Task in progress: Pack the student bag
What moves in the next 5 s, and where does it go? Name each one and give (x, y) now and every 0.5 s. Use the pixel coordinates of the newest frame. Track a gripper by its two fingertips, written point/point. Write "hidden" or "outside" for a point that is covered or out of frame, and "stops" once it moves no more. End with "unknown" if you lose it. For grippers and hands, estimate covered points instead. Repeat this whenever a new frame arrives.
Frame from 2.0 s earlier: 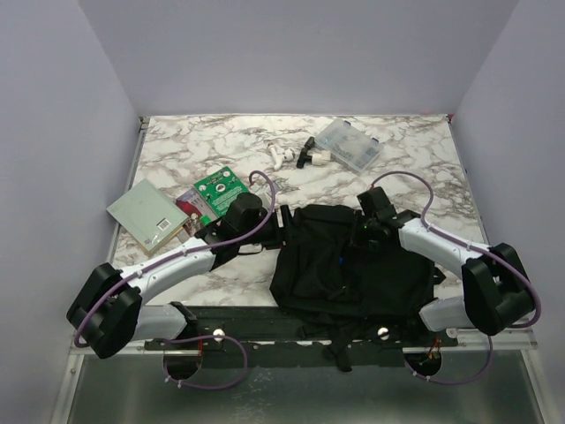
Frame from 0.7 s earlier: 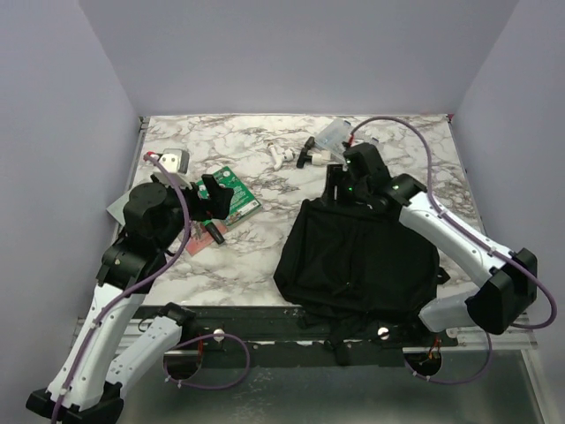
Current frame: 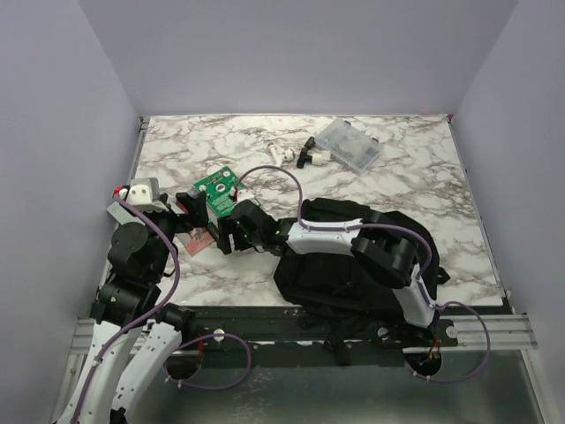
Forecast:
black backpack: (358, 264) (358, 264) (358, 264) (358, 264) (358, 264) (358, 264) (358, 264) (358, 264) (358, 264) (347, 251) (341, 240)
black highlighter with green cap: (213, 231) (213, 231) hidden hidden (248, 224) hidden hidden (362, 248) hidden hidden hidden
robot's left gripper: (168, 193)/(203, 191) (167, 193)/(202, 190) (166, 192)/(201, 189) (166, 192)/(201, 189) (167, 192)/(202, 189) (175, 192)/(209, 190) (184, 195)/(217, 193) (187, 196)/(220, 194) (190, 195)/(222, 194) (193, 195)/(224, 195) (195, 196)/(227, 195)
robot's right gripper: (219, 245)/(238, 238) (209, 245)/(228, 237) (209, 242)/(224, 235) (215, 240)/(220, 237) (241, 240)/(246, 237) (334, 232)/(340, 231) (365, 258)/(371, 258) (362, 268)/(368, 268) (361, 276)/(367, 276) (343, 254)/(348, 254) (340, 241)/(345, 241)

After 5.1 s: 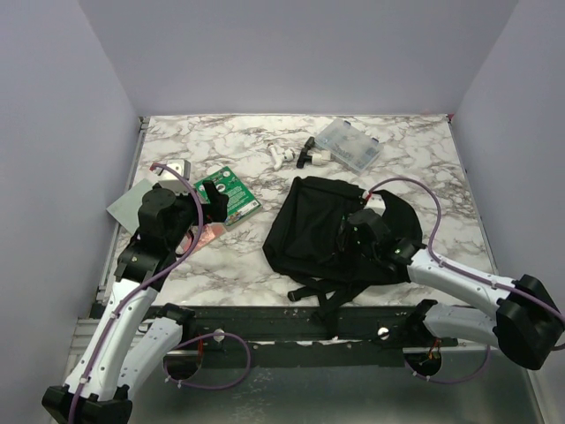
robot's left gripper: (196, 196)/(227, 195) (208, 199)/(237, 199) (266, 228)/(285, 224) (273, 241)/(289, 236) (282, 246)/(298, 242) (288, 258)/(306, 255) (287, 258)/(306, 255) (284, 252)/(303, 249) (273, 251)/(292, 247) (268, 254)/(287, 249) (266, 256)/(284, 251)
robot's right gripper: (340, 237)/(345, 238) (336, 231)/(341, 232) (323, 222)/(327, 223) (313, 226)/(327, 232) (334, 222)/(348, 226) (331, 208)/(344, 214) (343, 213)/(343, 213) (336, 221)/(352, 219) (308, 264)/(317, 247) (313, 268)/(318, 251) (315, 260)/(316, 255)

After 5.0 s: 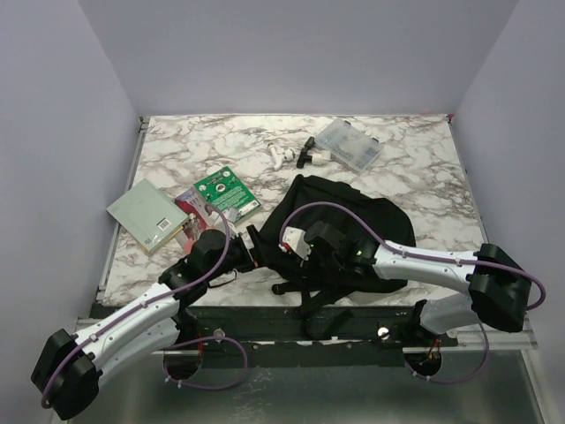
black backpack: (339, 239) (339, 239) (339, 239) (338, 239) (338, 239) (337, 239) (335, 239) (338, 236) (339, 229) stops
robot's left gripper: (266, 256)/(284, 251) (270, 263)/(288, 257) (278, 266)/(294, 258) (282, 268)/(298, 259) (284, 271)/(298, 262) (285, 272)/(300, 263) (291, 267)/(297, 262) (298, 265)/(298, 265) (301, 258)/(301, 258) (298, 265)/(308, 262) (320, 246)/(336, 249)
robot's right gripper: (315, 260)/(316, 255) (315, 256)/(315, 256) (312, 256)/(313, 254) (311, 256)/(314, 252) (312, 253)/(312, 253) (315, 246)/(315, 246) (312, 242)/(312, 242) (333, 224)/(333, 224) (347, 207)/(347, 207) (338, 206)/(338, 206) (336, 211)/(336, 211)

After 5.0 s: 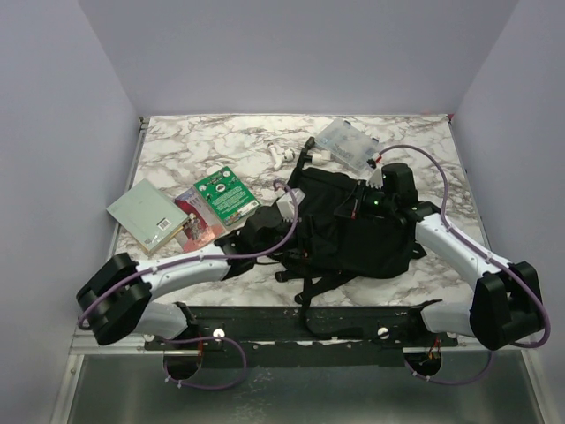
black backpack: (343, 227) (341, 227) (338, 227) (338, 227) (335, 231) (335, 236) (335, 238) (332, 238) (333, 238) (331, 238) (321, 236)
robot's left gripper: (321, 245)/(336, 248) (329, 240)/(340, 241) (323, 240)/(337, 242) (323, 235)/(334, 236) (324, 242)/(324, 242) (327, 247)/(327, 247) (326, 252)/(326, 252) (325, 248)/(325, 248) (326, 244)/(326, 244) (325, 242)/(325, 242) (313, 240)/(313, 240)
robot's right gripper: (336, 211)/(336, 211) (335, 209)/(335, 209) (334, 210)/(334, 210) (334, 209)/(334, 209) (332, 202)/(332, 202) (347, 185)/(349, 187) (355, 211)/(370, 215) (344, 255)/(357, 259) (326, 291)/(344, 292) (336, 282)/(336, 282) (359, 262)/(359, 262)

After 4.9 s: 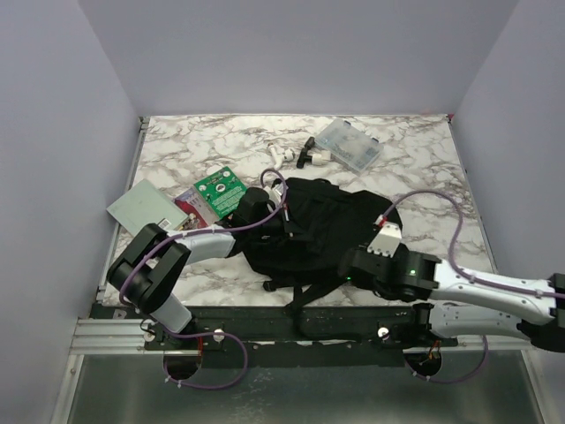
black backpack: (321, 236) (319, 238) (322, 240) (325, 242) (326, 243) (323, 244) (322, 245) (315, 245) stops
robot's left gripper: (313, 239)/(313, 239) (310, 240)/(316, 238) (315, 229)/(328, 240) (346, 221)/(354, 230) (351, 230)/(359, 240) (347, 235)/(354, 247) (350, 243)/(350, 243) (329, 237)/(329, 237) (335, 248)/(335, 248) (339, 244)/(339, 244) (340, 247)/(340, 247)
robot's right gripper: (355, 271)/(355, 271) (361, 251)/(361, 251) (367, 242)/(367, 242) (366, 240)/(366, 240) (363, 241)/(363, 241) (357, 241)/(357, 241) (357, 239)/(357, 239) (383, 222)/(383, 222) (377, 211)/(386, 210) (358, 240)/(373, 243) (358, 239)/(377, 243)

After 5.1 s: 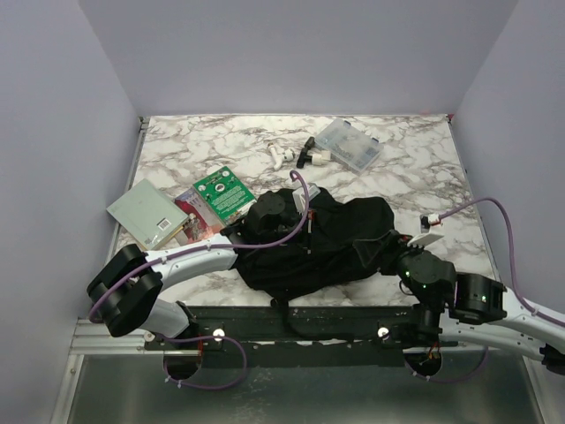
robot's left gripper: (340, 248)/(340, 248) (339, 248)/(339, 248) (339, 249)/(339, 249) (341, 249)/(341, 249) (340, 266)/(340, 266) (342, 269)/(342, 269) (342, 268)/(342, 268) (342, 267)/(342, 267) (342, 266)/(342, 266) (341, 264)/(341, 264) (345, 268)/(345, 268)
robot's right gripper: (356, 240)/(375, 243) (347, 239)/(351, 239) (351, 232)/(351, 232) (358, 227)/(358, 227) (374, 201)/(374, 201) (352, 213)/(359, 214) (347, 246)/(360, 247) (348, 255)/(358, 257) (357, 253)/(357, 253) (381, 233)/(381, 233) (393, 209)/(393, 209)

